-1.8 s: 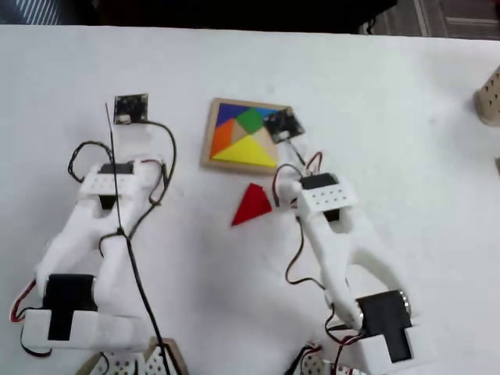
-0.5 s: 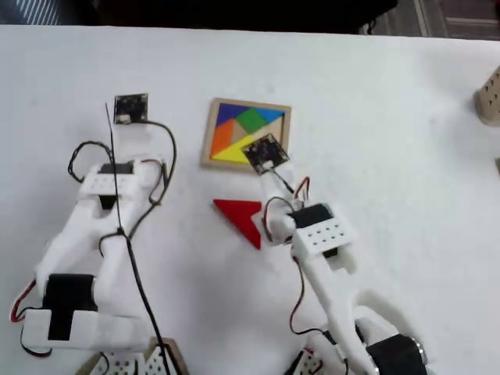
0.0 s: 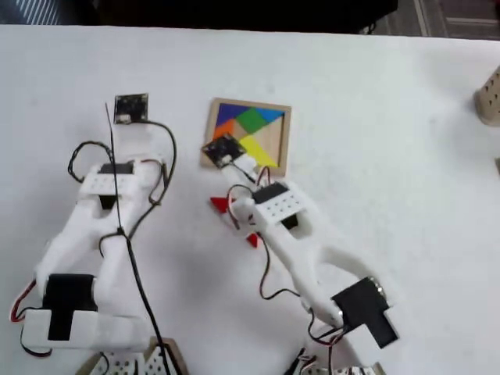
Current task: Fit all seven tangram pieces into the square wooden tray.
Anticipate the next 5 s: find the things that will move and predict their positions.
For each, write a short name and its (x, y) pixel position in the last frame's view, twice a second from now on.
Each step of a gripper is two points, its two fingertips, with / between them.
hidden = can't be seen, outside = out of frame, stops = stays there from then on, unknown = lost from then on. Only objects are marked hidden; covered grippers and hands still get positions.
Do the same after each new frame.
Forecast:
red triangle tangram piece: (241, 215) hidden hidden hidden (238, 211) (236, 209) hidden (227, 201) (223, 197) (222, 195) hidden
right gripper: (243, 220)/(251, 214) (233, 232)/(241, 226) (233, 232)/(241, 226) (231, 222)/(239, 217) (231, 215)/(239, 209) (231, 213)/(239, 207) (226, 212)/(234, 206) (220, 209)/(228, 203) (221, 205)/(229, 199) (220, 200)/(227, 194) (214, 198)/(223, 192)

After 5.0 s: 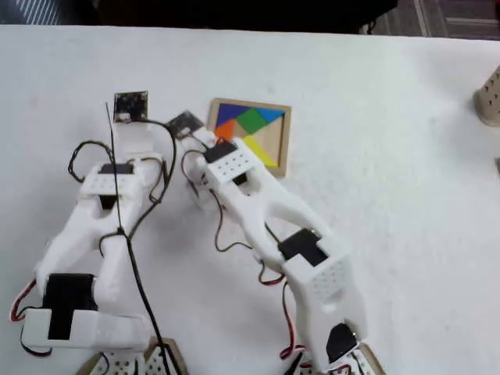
right gripper: (214, 198)/(223, 192) (210, 202)/(223, 192) (204, 205)/(233, 181) (204, 205)/(237, 180) (208, 209)/(236, 184) (220, 202)/(238, 188) (219, 202)/(237, 188) (214, 204)/(235, 188) (209, 205)/(233, 188) (206, 204)/(233, 184) (204, 203)/(233, 180)

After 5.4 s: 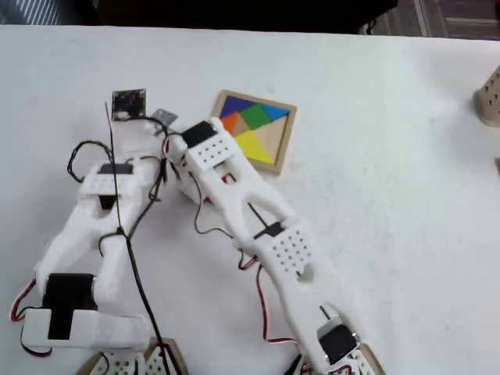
red triangle tangram piece: (214, 184) (214, 186) (213, 191) (215, 189) (223, 185) (233, 180) (233, 179) (234, 179) (234, 179) hidden hidden
right gripper: (202, 202)/(233, 177) (202, 203)/(230, 175) (201, 204)/(229, 176) (204, 199)/(233, 172) (215, 192)/(243, 168) (233, 182)/(260, 163) (242, 178)/(270, 162) (251, 184)/(276, 167) (249, 185)/(267, 175) (226, 191)/(237, 184) (233, 180)/(243, 174)

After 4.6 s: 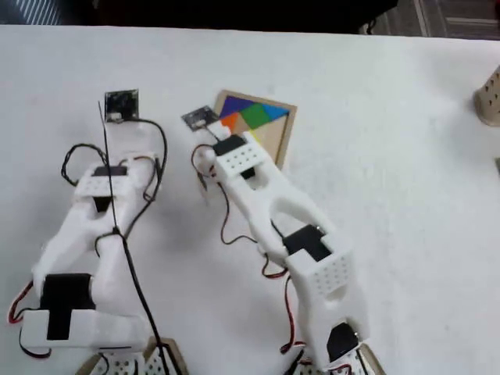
red triangle tangram piece: hidden hidden (252, 138) (252, 138) (252, 138) (248, 140) (247, 141) (248, 137) (258, 131) (265, 131) (266, 132)
left gripper: (129, 187)/(138, 187) (129, 187)/(138, 187) (129, 187)/(138, 187) (134, 188)/(144, 188) (143, 189)/(153, 190) stops
right gripper: (220, 192)/(230, 186) (236, 177)/(246, 172) (252, 162)/(261, 157) (270, 150)/(279, 147) (290, 141)/(299, 140) (277, 151)/(286, 148) (263, 143)/(273, 141) (247, 146)/(256, 144) (261, 137)/(270, 136) (280, 131)/(290, 130) (293, 135)/(303, 136)

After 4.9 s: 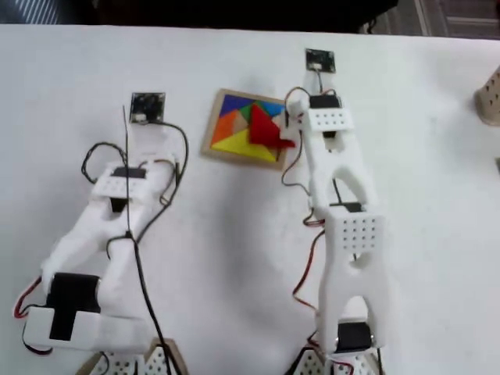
red triangle tangram piece: (266, 132) (264, 134) (264, 134) (266, 132) (277, 135) (279, 136) (274, 135) stops
left gripper: (145, 190)/(155, 191) (145, 190)/(155, 191) (145, 190)/(155, 191) (145, 190)/(155, 191) (145, 190)/(155, 191) (145, 190)/(155, 191) (145, 190)/(155, 191) (145, 190)/(155, 191) (145, 190)/(154, 191) (143, 192)/(152, 193) (138, 206)/(147, 207)
right gripper: (293, 135)/(302, 136) (295, 135)/(304, 135) (289, 132)/(298, 132) (277, 128)/(287, 128) (284, 130)/(294, 130) (296, 133)/(305, 134) (287, 139)/(296, 139) (286, 142)/(295, 142) (282, 145)/(291, 145) (293, 150)/(302, 150) (302, 163)/(312, 163)

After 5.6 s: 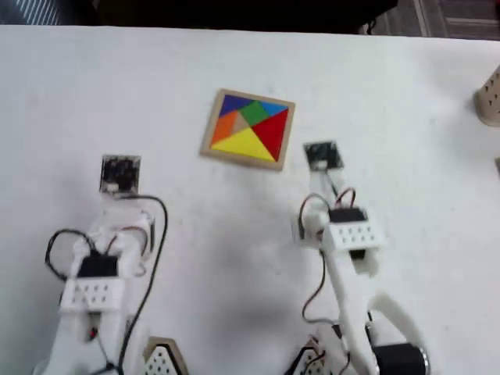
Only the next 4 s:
left gripper: (123, 233)/(133, 234) (126, 240)/(136, 241) (129, 247)/(139, 249) (131, 252)/(141, 253) stops
right gripper: (306, 231)/(316, 230) (299, 239)/(308, 237) (291, 247)/(301, 244) (285, 248)/(294, 245) (282, 247)/(291, 244) (285, 258)/(294, 254) (287, 267)/(296, 263) stops

